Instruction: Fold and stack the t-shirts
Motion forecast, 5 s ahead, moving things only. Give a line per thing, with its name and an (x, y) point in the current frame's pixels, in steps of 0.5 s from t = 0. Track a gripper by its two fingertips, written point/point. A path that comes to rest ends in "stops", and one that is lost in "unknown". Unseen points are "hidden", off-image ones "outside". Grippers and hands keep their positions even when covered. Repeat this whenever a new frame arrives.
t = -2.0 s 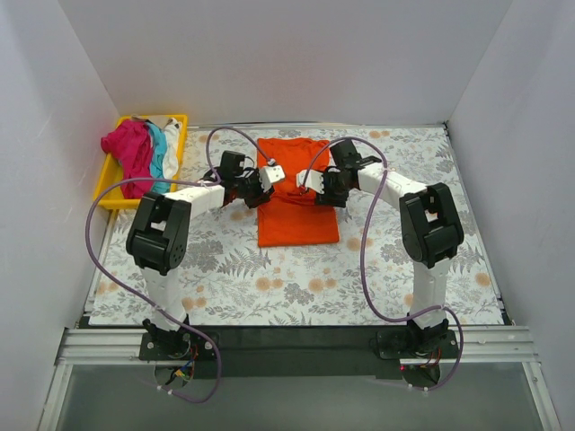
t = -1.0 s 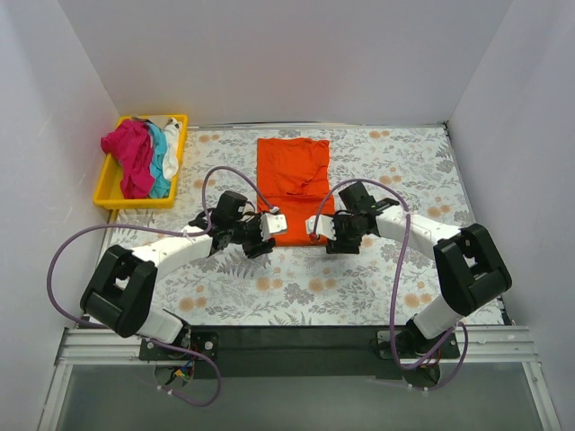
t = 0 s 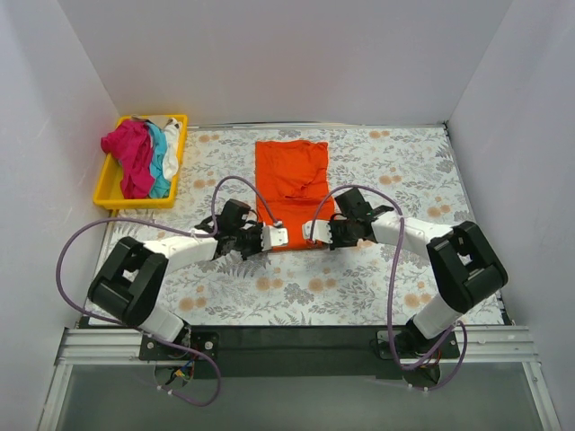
orange t-shirt: (293, 195) (285, 221) (286, 231) (288, 240) (288, 242) (287, 239) (287, 236) stops
robot's left gripper: (267, 248)/(268, 250) (263, 266)/(263, 268) (257, 263)/(257, 266) (249, 232)/(250, 235) (248, 218)/(248, 220) (245, 213)/(246, 215) (245, 213)/(246, 214) (243, 195)/(246, 200) (247, 199)/(253, 203) (261, 226)/(265, 224) (259, 216)/(262, 213)
robot's right gripper: (335, 240)/(335, 239) (339, 252)/(339, 251) (339, 242)/(338, 240) (334, 226)/(334, 224) (327, 208)/(327, 207) (321, 203)/(321, 202) (318, 201)/(318, 200) (319, 187)/(320, 181) (319, 192)/(324, 184) (312, 243)/(315, 241) (315, 241)/(318, 239)

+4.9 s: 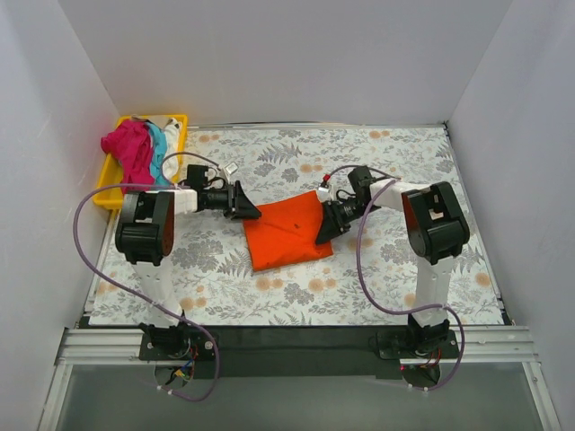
orange t-shirt: (287, 232) (288, 232) (287, 232) (287, 232) (287, 233) (287, 233) (287, 232) (287, 228) (287, 226) (287, 226) (317, 216)
robot's left gripper: (259, 217)/(262, 214) (272, 254)/(275, 253) (264, 265)/(268, 261) (274, 252)/(277, 251) (284, 263)/(288, 260) (275, 227)/(277, 225) (263, 214)/(265, 211) (258, 194)/(261, 191) (227, 154)/(243, 155) (214, 181)/(231, 178) (214, 184)/(231, 181)
robot's right gripper: (314, 243)/(318, 241) (310, 252)/(313, 251) (313, 262)/(317, 262) (308, 235)/(310, 233) (306, 248)/(310, 248) (299, 210)/(302, 208) (306, 208)/(309, 209) (319, 185)/(322, 187) (289, 189)/(312, 176) (285, 246)/(310, 231) (318, 230)/(343, 218)

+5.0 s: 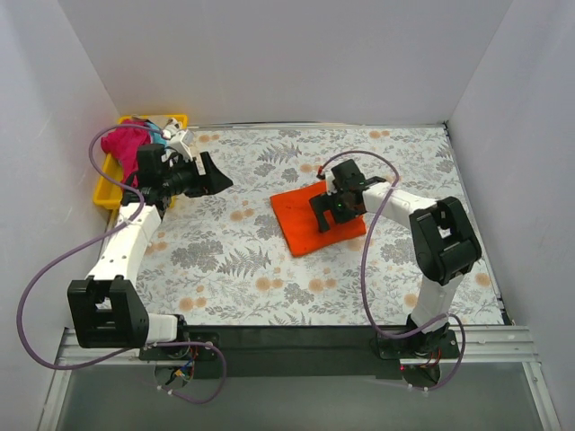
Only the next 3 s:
orange t-shirt: (317, 216) (387, 193) (397, 178) (408, 162) stops
robot's left gripper: (214, 184)/(231, 182) (215, 186)/(233, 183) (216, 190)/(234, 186) (216, 190)/(234, 186) (215, 181)/(234, 177) (203, 184)/(229, 184) (203, 243)/(230, 244)
robot's right gripper: (322, 229)/(347, 218) (387, 207)/(415, 201) (409, 180)/(436, 174) (409, 172)/(437, 167) (418, 139)/(448, 129) (389, 175)/(419, 161) (373, 254)/(398, 243)

